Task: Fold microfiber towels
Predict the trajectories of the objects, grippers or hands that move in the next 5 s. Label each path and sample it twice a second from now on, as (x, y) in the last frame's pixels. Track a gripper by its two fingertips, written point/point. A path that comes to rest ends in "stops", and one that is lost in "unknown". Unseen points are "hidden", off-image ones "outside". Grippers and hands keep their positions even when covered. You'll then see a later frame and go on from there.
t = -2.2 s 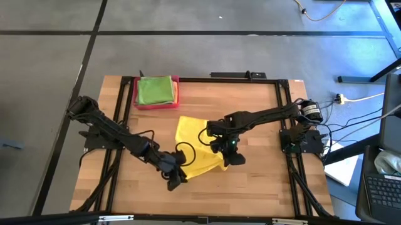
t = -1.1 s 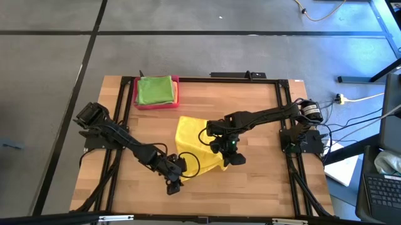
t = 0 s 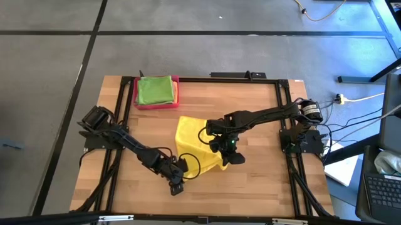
yellow microfiber towel: (199, 148) (202, 154) (204, 157) (206, 159) (208, 161) (208, 159) (209, 157) (207, 153) (206, 150) stops
robot's left gripper: (183, 177)/(185, 182) (181, 183)/(181, 183) (177, 173)/(177, 173) (181, 152)/(181, 152) (182, 151)/(182, 151) (184, 145)/(184, 145) (182, 144)/(182, 144) (182, 139)/(182, 139) (178, 135)/(179, 137) (170, 132)/(171, 136) (167, 137)/(170, 140)
robot's right gripper: (224, 166)/(224, 166) (230, 170)/(230, 170) (231, 171)/(231, 171) (231, 156)/(231, 156) (228, 149)/(228, 148) (234, 150)/(234, 149) (233, 144)/(233, 143) (230, 138)/(230, 137) (227, 135)/(227, 133) (234, 132)/(235, 124) (227, 120)/(229, 112)

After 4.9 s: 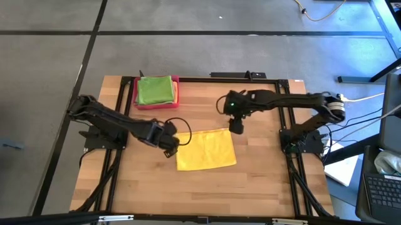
yellow microfiber towel: (206, 149) (206, 149) (206, 149) (206, 149) (206, 149) (205, 151) (204, 154) (204, 157) (204, 160) stops
robot's left gripper: (167, 135)/(170, 138) (178, 147)/(181, 149) (182, 138)/(184, 141) (166, 145)/(166, 149) (162, 142)/(162, 147) (157, 145)/(157, 149) (156, 144)/(157, 148) (155, 139)/(157, 143) (163, 147)/(163, 152) (170, 173)/(167, 178) (180, 177)/(178, 181)
robot's right gripper: (229, 123)/(231, 115) (225, 133)/(224, 126) (212, 149)/(212, 140) (194, 163)/(196, 154) (179, 173)/(180, 164) (180, 174)/(182, 166) (181, 176)/(182, 170) (185, 179)/(185, 179) (192, 182)/(192, 181) (194, 176)/(194, 176) (193, 175)/(194, 174)

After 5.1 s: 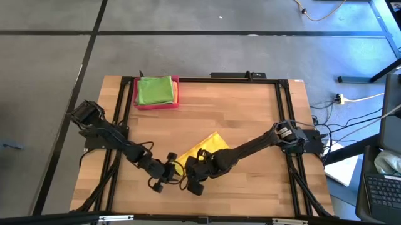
yellow microfiber towel: (204, 161) (205, 160) (206, 159) (207, 157) (214, 154) (219, 153) (225, 152) (227, 149) (227, 148) (228, 147) (231, 147)
robot's left gripper: (180, 176)/(179, 180) (183, 173)/(182, 177) (182, 175)/(181, 179) (182, 168)/(182, 171) (192, 164)/(192, 164) (203, 155)/(203, 155) (219, 152)/(219, 152) (217, 141)/(217, 141) (220, 136)/(220, 136) (216, 134)/(216, 136) (214, 132)/(214, 133)
robot's right gripper: (193, 174)/(193, 174) (193, 175)/(193, 175) (194, 174)/(194, 173) (198, 170)/(198, 170) (211, 170)/(211, 169) (227, 164)/(227, 164) (234, 159)/(234, 159) (240, 145)/(240, 145) (247, 144)/(247, 144) (246, 143)/(247, 142) (247, 141)/(248, 140)

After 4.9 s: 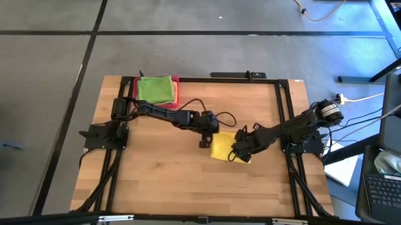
yellow microfiber towel: (231, 147) (233, 146) (233, 146) (233, 146) (233, 146) (232, 144) (230, 140) (228, 137) (227, 135) (226, 133) (226, 132)
robot's left gripper: (215, 132)/(215, 132) (206, 132)/(206, 132) (198, 133)/(198, 133) (186, 139)/(186, 139) (183, 143)/(183, 143) (184, 137)/(184, 137) (188, 132)/(188, 132) (208, 135)/(208, 137) (214, 142)/(212, 147) (220, 144)/(218, 150) (225, 139)/(223, 145)
robot's right gripper: (247, 142)/(247, 141) (245, 138)/(247, 135) (242, 148)/(249, 142) (245, 152)/(253, 153) (250, 155)/(257, 156) (246, 152)/(251, 154) (246, 149)/(250, 150) (246, 143)/(246, 143) (239, 140)/(239, 140) (238, 140)/(238, 140) (235, 134)/(235, 134)

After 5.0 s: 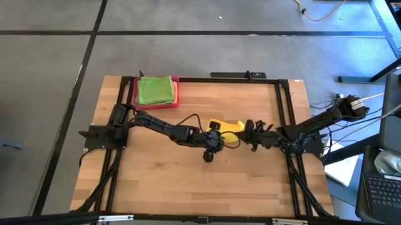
yellow microfiber towel: (226, 132) (226, 131) (227, 129) (228, 127) (230, 124) (207, 119) (177, 102) (163, 97) (156, 92) stops
robot's left gripper: (225, 139)/(223, 145) (224, 139)/(223, 145) (222, 132)/(223, 138) (222, 135)/(223, 140) (224, 132)/(224, 132) (202, 112)/(202, 112) (171, 97)/(171, 97) (157, 90)/(157, 90) (154, 79)/(154, 79) (152, 80)/(153, 82) (149, 83)/(152, 86)
robot's right gripper: (235, 134)/(235, 134) (233, 131)/(233, 131) (232, 130)/(232, 130) (231, 126)/(231, 127) (229, 125)/(229, 127) (232, 119)/(232, 122) (234, 111)/(233, 114) (239, 96)/(238, 99) (241, 92)/(240, 95) (240, 92)/(239, 96) (232, 89)/(232, 91)

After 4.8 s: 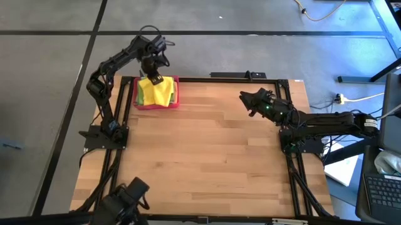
yellow microfiber towel: (157, 91) (157, 91) (157, 91) (157, 91) (157, 91) (157, 91) (159, 91) (163, 92) (166, 95) stops
green folded towel: (155, 90) (155, 90) (155, 90) (155, 90) (155, 90) (155, 90) (156, 91) (158, 94) (162, 97) stops
pink folded towel: (157, 92) (157, 92) (157, 92) (157, 92) (157, 92) (157, 93) (158, 93) (160, 95) (164, 99) stops
robot's left gripper: (151, 76)/(154, 79) (149, 76)/(151, 79) (150, 76)/(153, 78) (146, 83)/(150, 84) (146, 85)/(150, 87) (146, 85)/(149, 86) (144, 90)/(148, 90) (147, 93)/(151, 94) (147, 95)/(150, 96) (143, 96)/(147, 99) (148, 85)/(152, 86)
robot's right gripper: (240, 92)/(239, 96) (209, 85)/(211, 84) (175, 83)/(176, 79) (167, 80)/(169, 76) (163, 90)/(165, 87) (163, 95)/(165, 93) (165, 102)/(166, 102) (178, 99)/(178, 99) (177, 102)/(177, 102) (171, 93)/(171, 93) (164, 84)/(164, 83)

